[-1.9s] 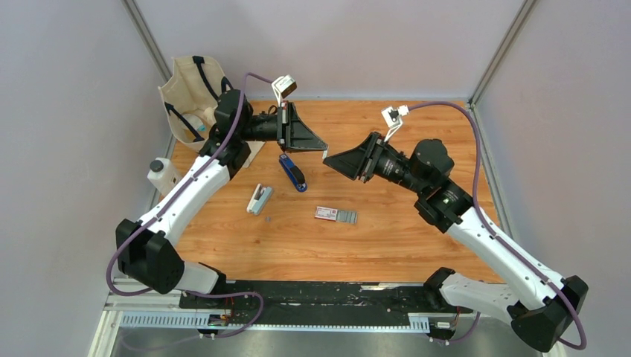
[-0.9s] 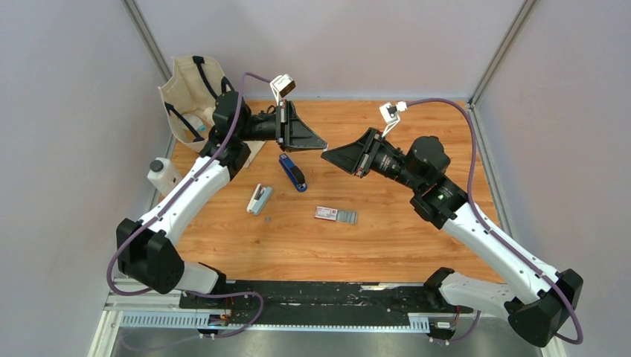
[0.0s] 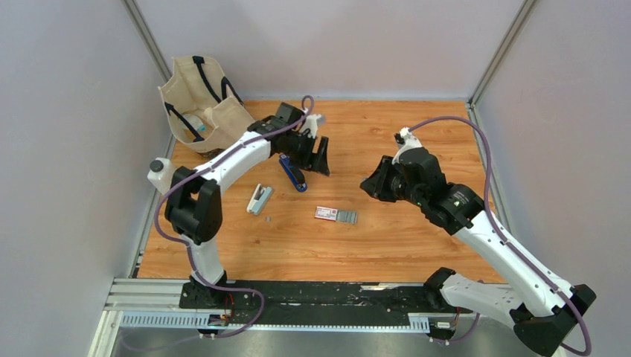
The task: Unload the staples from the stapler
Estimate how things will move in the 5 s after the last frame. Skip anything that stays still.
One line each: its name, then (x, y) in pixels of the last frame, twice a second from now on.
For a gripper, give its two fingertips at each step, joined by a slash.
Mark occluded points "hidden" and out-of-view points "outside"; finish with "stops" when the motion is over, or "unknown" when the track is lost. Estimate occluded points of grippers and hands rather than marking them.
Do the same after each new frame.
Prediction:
robot's left gripper: (313, 170)/(329, 174) (325, 185)/(340, 196) (320, 195)/(332, 202) (316, 200)/(328, 208) (310, 203)/(324, 214) (295, 180)/(312, 190) (273, 176)/(290, 187) stops
robot's right gripper: (362, 185)/(365, 186) (381, 203)/(384, 204) (387, 206)/(390, 207) (381, 205)/(384, 206) (366, 211)/(369, 211) (350, 212)/(352, 211) (349, 219)/(351, 218) (348, 220)/(350, 219) (347, 220)/(350, 219) (345, 220)/(351, 218) (348, 211)/(351, 210)

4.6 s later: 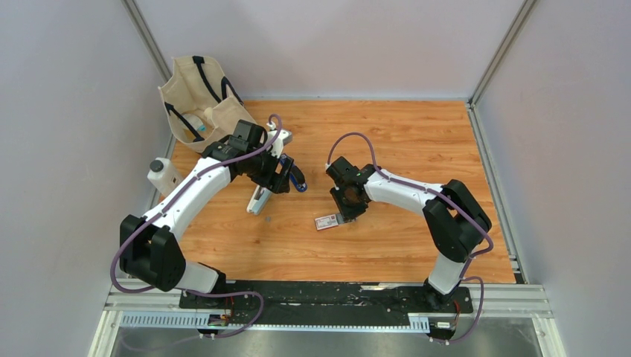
small silver staple strip: (352, 217) (352, 217) (352, 217) (352, 217) (351, 217) (350, 217) (348, 217) (346, 218) (342, 218) (337, 219) hidden
white and red staple box with sliding tray: (335, 220) (335, 220) (335, 220) (335, 220) (334, 220) (333, 220) (331, 221) (330, 221) (328, 221) (326, 221) (323, 221)
robot's left gripper: (272, 180)/(289, 190) (274, 181)/(291, 191) (294, 201)/(305, 217) (300, 205)/(309, 222) stops
robot's right gripper: (345, 220)/(351, 218) (352, 205)/(353, 204) (358, 212)/(361, 213) (358, 213)/(360, 214) (357, 212)/(359, 213) (354, 215)/(355, 215) (350, 216)/(352, 217) (346, 217)/(348, 218) (344, 217)/(345, 218) (338, 220)/(339, 220) (334, 218)/(335, 219)

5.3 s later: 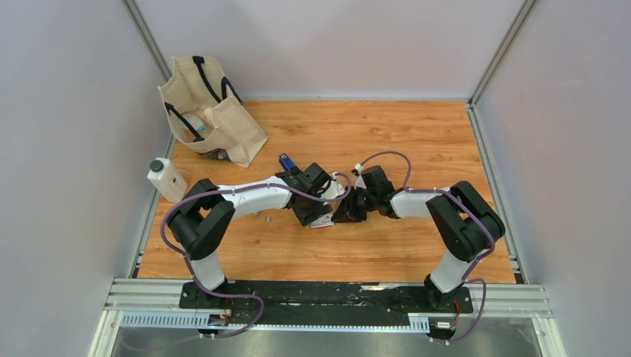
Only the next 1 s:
robot's left gripper: (301, 206)/(309, 222) (301, 206)/(309, 221) (298, 194)/(309, 213)
robot's right gripper: (331, 219)/(334, 220) (329, 218)/(335, 220) (342, 210)/(358, 217)

